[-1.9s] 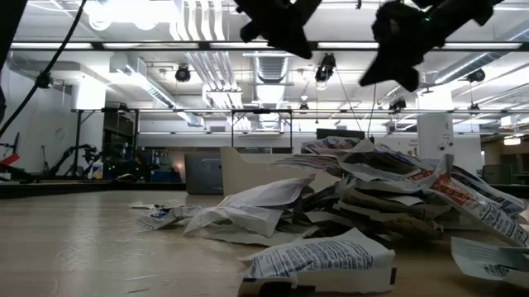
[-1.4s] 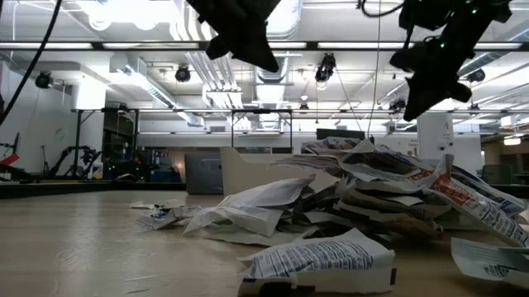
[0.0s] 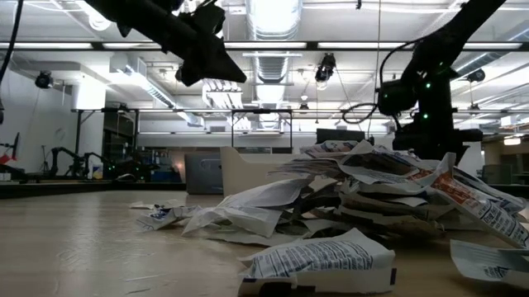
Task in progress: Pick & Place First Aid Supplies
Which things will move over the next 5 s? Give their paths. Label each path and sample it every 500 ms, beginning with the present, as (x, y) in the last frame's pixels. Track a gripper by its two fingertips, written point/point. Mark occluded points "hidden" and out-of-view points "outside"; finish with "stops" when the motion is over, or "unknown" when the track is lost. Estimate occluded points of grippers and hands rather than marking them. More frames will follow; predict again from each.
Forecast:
small white sachet: hidden hidden hidden hidden hidden hidden (362, 98) (345, 126) hidden hidden hidden
robot's left gripper: (244, 77)/(244, 77) (242, 81)/(242, 81) (242, 81)/(242, 81) (242, 81)/(242, 81) (242, 81)/(242, 81) (242, 81)/(242, 81) (241, 83)/(241, 83) (232, 90)/(232, 90) (210, 98)/(210, 98) (192, 87)/(192, 87) (190, 87)/(190, 87)
robot's right gripper: (436, 185)/(448, 182) (424, 185)/(435, 182) (431, 196)/(441, 192) (441, 195)/(444, 193) (447, 194)/(447, 194) (435, 154)/(435, 154) (360, 83)/(360, 83) (334, 118)/(334, 118) (338, 148)/(338, 148) (346, 162)/(346, 162) (343, 166)/(344, 167)

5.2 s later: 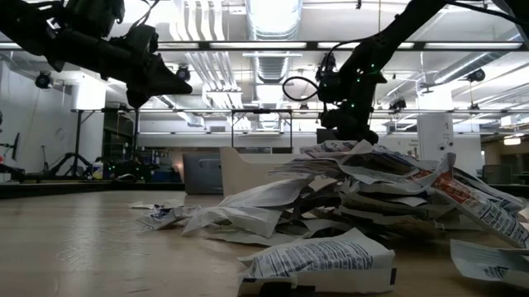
robot's left gripper: (190, 87)/(190, 87) (190, 85)/(190, 85) (191, 79)/(191, 79) (203, 28)/(203, 28) outside outside (197, 75)/(197, 75) (176, 141)/(176, 137) (193, 170)/(194, 168) (189, 191)/(189, 190) (188, 219)/(188, 222)
robot's right gripper: (342, 166)/(344, 167) (347, 120)/(349, 122) (378, 84)/(378, 85) (406, 69)/(406, 69) (426, 57)/(426, 57) (424, 60)/(424, 60) stops

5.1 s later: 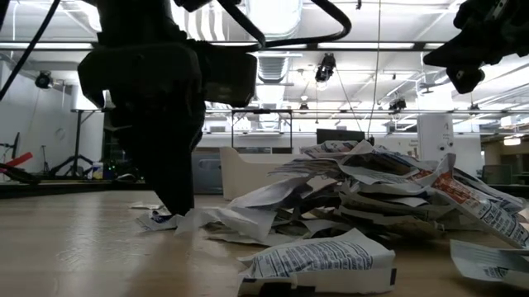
small blue and white sachet: (166, 219) (173, 218) (192, 196) (241, 130) (324, 48) (354, 24) (348, 39) (345, 49) (343, 53) (341, 73) (345, 104)
large white gauze packet: (255, 203) (258, 201) (265, 202) (273, 205) stops
thin white bandage wrapper: (226, 221) (229, 220) (230, 224) (230, 232) stops
robot's left gripper: (186, 229)/(186, 232) (195, 221)/(195, 222) (220, 198)/(220, 198) (258, 101)/(258, 101) (344, 13)/(344, 13) (342, 24)/(342, 24) (337, 36)/(337, 36) (336, 39)/(336, 39) (336, 39)/(336, 39) (306, 36)/(312, 37) (249, 64)/(255, 66)
robot's right gripper: (424, 62)/(424, 62) (424, 62)/(424, 62) (424, 62)/(424, 62) (425, 62)/(425, 62) (408, 37)/(408, 37) (375, 44)/(374, 51) (353, 31)/(352, 48) (336, 45)/(337, 60) (336, 55)/(336, 57) (342, 75)/(342, 75) (344, 119)/(344, 119)

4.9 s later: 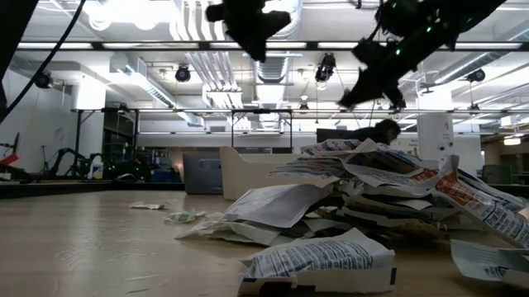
robot's left gripper: (254, 58)/(260, 60) (234, 84)/(240, 85) (207, 89)/(213, 87) (180, 86)/(185, 83) (177, 92)/(182, 89) (177, 92)/(182, 89) (177, 92)/(182, 89) (200, 62)/(203, 54) (246, 10)/outside outside outside
robot's right gripper: (344, 108)/(344, 108) (337, 142)/(337, 142) (334, 162)/(334, 162) (334, 176)/(334, 176) (333, 176)/(335, 177) (337, 139)/(341, 141) (362, 82)/(363, 88) (394, 64)/(394, 71) (409, 64)/(408, 70) stops

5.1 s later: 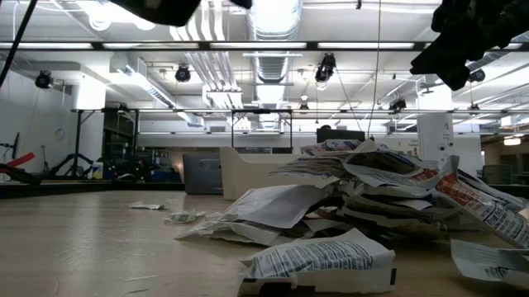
white wipe packet with dark blue print: (318, 265) (318, 265) (318, 265) (315, 266) (267, 265) (206, 261) (158, 254) hidden hidden hidden (368, 53)
thin white bandage wrapper: (230, 232) (230, 232) (230, 232) (230, 232) (230, 232) (226, 231) (219, 228) stops
robot's left gripper: outside (171, 39)/(219, 8) (222, 143)/(277, 117) (235, 227)/(290, 208) outside/(210, 295) outside outside (99, 263)/(99, 263) (162, 119)/(162, 119) outside (367, 52)/(367, 52)

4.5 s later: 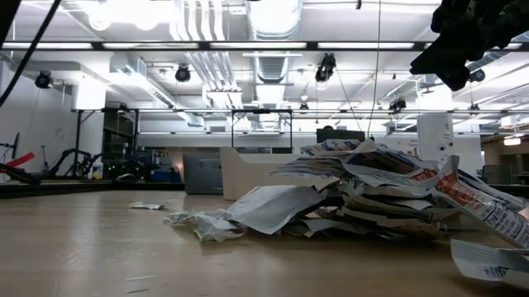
white wipe packet with dark blue print: hidden (368, 53) (358, 54) (350, 56) (341, 61) (338, 61) (346, 58) (348, 61) (350, 74) (352, 86) (354, 94)
robot's left gripper: outside (367, 52)/(367, 52) (344, 52)/(344, 52) (340, 57)/(340, 57) (322, 66)/(322, 66) (323, 65)/(323, 65) (334, 58)/(334, 58) (336, 57)/(336, 57) (334, 56)/(334, 56) (267, 48)/(270, 48) (248, 68)/(251, 69)
robot's right gripper: (411, 68)/(411, 72) (409, 57)/(407, 64) (381, 57)/(377, 74) (362, 54)/(360, 74) (355, 57)/(354, 77) (351, 52)/(350, 74) (348, 49)/(346, 69) (347, 57)/(346, 63) (347, 64)/(347, 64) (358, 94)/(358, 94) (340, 103)/(340, 103)

